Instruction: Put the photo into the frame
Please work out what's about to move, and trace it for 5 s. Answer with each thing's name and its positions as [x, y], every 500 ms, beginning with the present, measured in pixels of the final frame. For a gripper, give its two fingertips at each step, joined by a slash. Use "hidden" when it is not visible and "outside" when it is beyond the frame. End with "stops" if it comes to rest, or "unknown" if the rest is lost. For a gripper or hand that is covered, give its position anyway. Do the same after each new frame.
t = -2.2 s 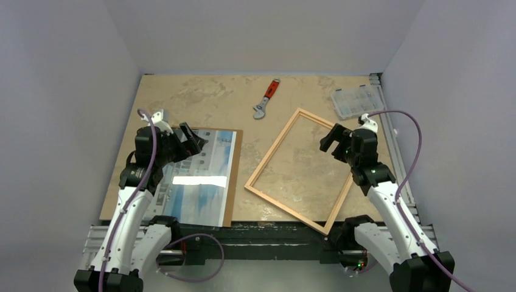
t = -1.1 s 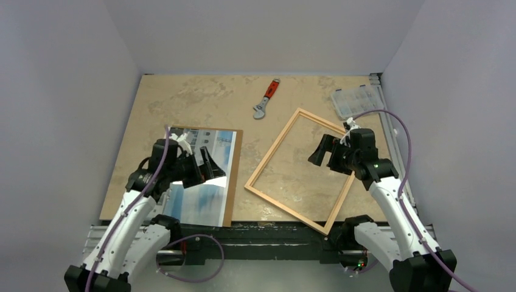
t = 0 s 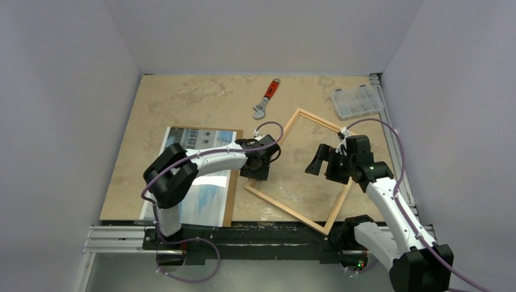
wooden picture frame: [308, 166] [295, 161] [296, 156] [304, 155] [306, 156] [306, 156] [306, 156] [306, 156] [307, 158] [312, 165] [317, 170]
robot's left gripper: [252, 177]/[261, 179] [249, 182]/[252, 182] [246, 184]/[249, 183] [261, 191]/[282, 188] [243, 156]/[264, 148] [223, 168]/[244, 161] [234, 172]/[257, 168] [257, 183]/[276, 182] [269, 185]/[271, 185] [268, 193]/[270, 193] [273, 193]/[276, 193]
robot's right gripper: [307, 170]/[325, 176] [306, 170]/[324, 177] [305, 169]/[323, 176] [305, 170]/[323, 177] [304, 168]/[322, 174] [282, 174]/[302, 175] [271, 171]/[292, 170] [298, 158]/[318, 164] [299, 152]/[319, 158] [298, 148]/[317, 154] [297, 148]/[316, 154]

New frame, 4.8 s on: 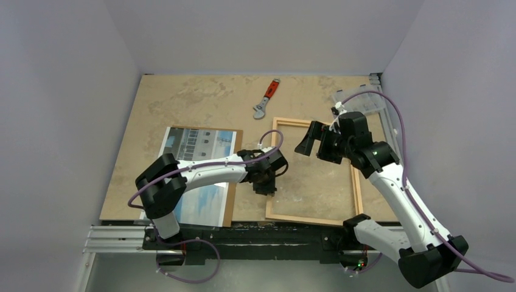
wooden picture frame: [315, 171] [319, 168] [321, 165] [322, 162] [324, 159] stops
robot's left gripper: [270, 194]/[272, 194] [277, 194]/[279, 194] [280, 189]/[283, 188] [283, 180]/[286, 179] [276, 177]/[295, 174] [247, 164]/[266, 157] [201, 182]/[220, 175] [212, 189]/[229, 185] [254, 173]/[268, 168] [237, 171]/[253, 165] [197, 182]/[213, 176]
robot's right gripper: [297, 148]/[316, 154] [296, 148]/[316, 154] [296, 149]/[316, 154] [298, 151]/[318, 157] [299, 152]/[319, 158] [297, 158]/[317, 162] [270, 176]/[290, 176] [263, 178]/[284, 178] [269, 168]/[289, 170] [270, 170]/[290, 171] [254, 178]/[272, 179]

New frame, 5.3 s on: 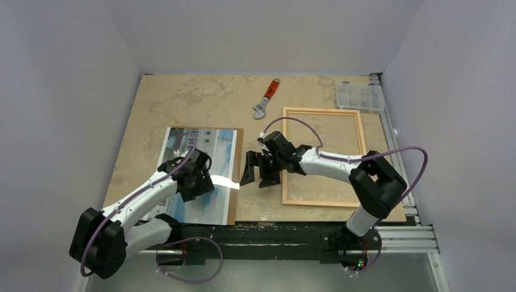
clear plastic sheet: [203, 174] [209, 174] [211, 171] [212, 169] [212, 169] [213, 169] [217, 169] [239, 170] [254, 168] [258, 164] [257, 164]
robot's left gripper: [196, 197]/[210, 191] [210, 193]/[219, 189] [226, 183]/[239, 178] [193, 185]/[210, 176] [187, 204]/[203, 195] [188, 204]/[205, 195] [200, 194]/[216, 186] [216, 190]/[232, 185] [209, 191]/[227, 185] [207, 191]/[223, 184] [216, 185]/[230, 178]
robot's right gripper: [242, 183]/[259, 186] [241, 186]/[257, 189] [256, 173]/[272, 178] [251, 166]/[268, 167] [246, 168]/[261, 169] [245, 169]/[256, 174] [248, 170]/[257, 174] [266, 185]/[280, 188] [287, 178]/[308, 179] [287, 162]/[300, 168] [281, 158]/[287, 162]

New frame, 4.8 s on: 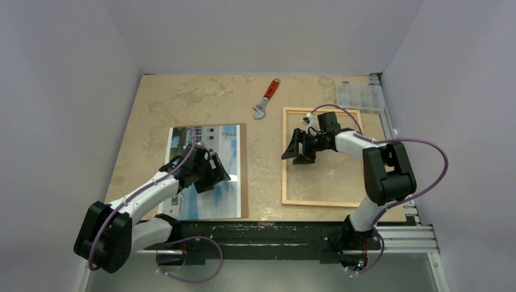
wooden picture frame: [326, 156] [326, 156] [326, 156] [326, 156] [326, 156] [326, 156] [326, 156] [326, 156] [326, 156] [321, 158] [312, 161]
clear plastic sheet: [257, 162] [257, 165] [259, 169] [260, 164] [260, 163] [260, 162] [265, 150] [279, 133] [304, 132] [317, 138] [314, 142]
robot's left gripper: [214, 187]/[229, 179] [216, 185]/[231, 177] [217, 184]/[231, 177] [217, 184]/[231, 177] [217, 184]/[231, 177] [218, 184]/[232, 177] [217, 181]/[232, 174] [222, 178]/[238, 172] [270, 168]/[289, 167] [274, 181]/[286, 181] [275, 185]/[276, 185]
robot's right gripper: [283, 158]/[292, 162] [280, 163]/[282, 163] [290, 173]/[305, 177] [288, 164]/[298, 169] [285, 159]/[287, 161] [284, 163]/[284, 163] [289, 152]/[289, 152] [303, 127]/[303, 127] [336, 114]/[336, 114] [357, 124]/[357, 124] [352, 128]/[352, 128]

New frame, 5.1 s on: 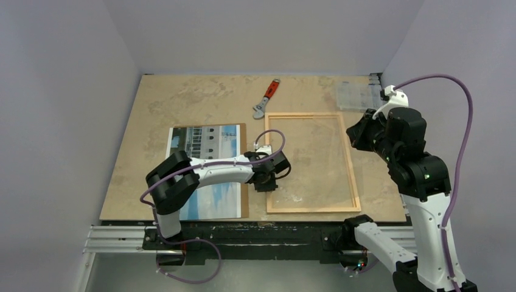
wooden picture frame: [310, 162] [296, 167] [288, 163] [284, 162] stops
clear plastic sheet: [313, 144] [305, 144] [299, 144] [293, 143] [285, 141] [276, 141] [277, 144] [277, 147] [278, 151] [278, 154] [278, 156]
robot's left gripper: [268, 190]/[270, 190] [253, 197]/[255, 196] [248, 192]/[250, 192] [235, 188]/[249, 186] [234, 177]/[247, 173] [225, 187]/[234, 184] [226, 188]/[234, 186] [229, 183]/[237, 180] [234, 185]/[240, 183] stops
robot's right gripper: [349, 128]/[349, 128] [343, 129]/[343, 129] [336, 131]/[336, 131] [330, 129]/[330, 129] [313, 127]/[313, 127] [308, 123]/[308, 123] [309, 124]/[309, 124] [309, 127]/[309, 127] [307, 130]/[307, 130] [302, 134]/[302, 134] [299, 133]/[299, 133]

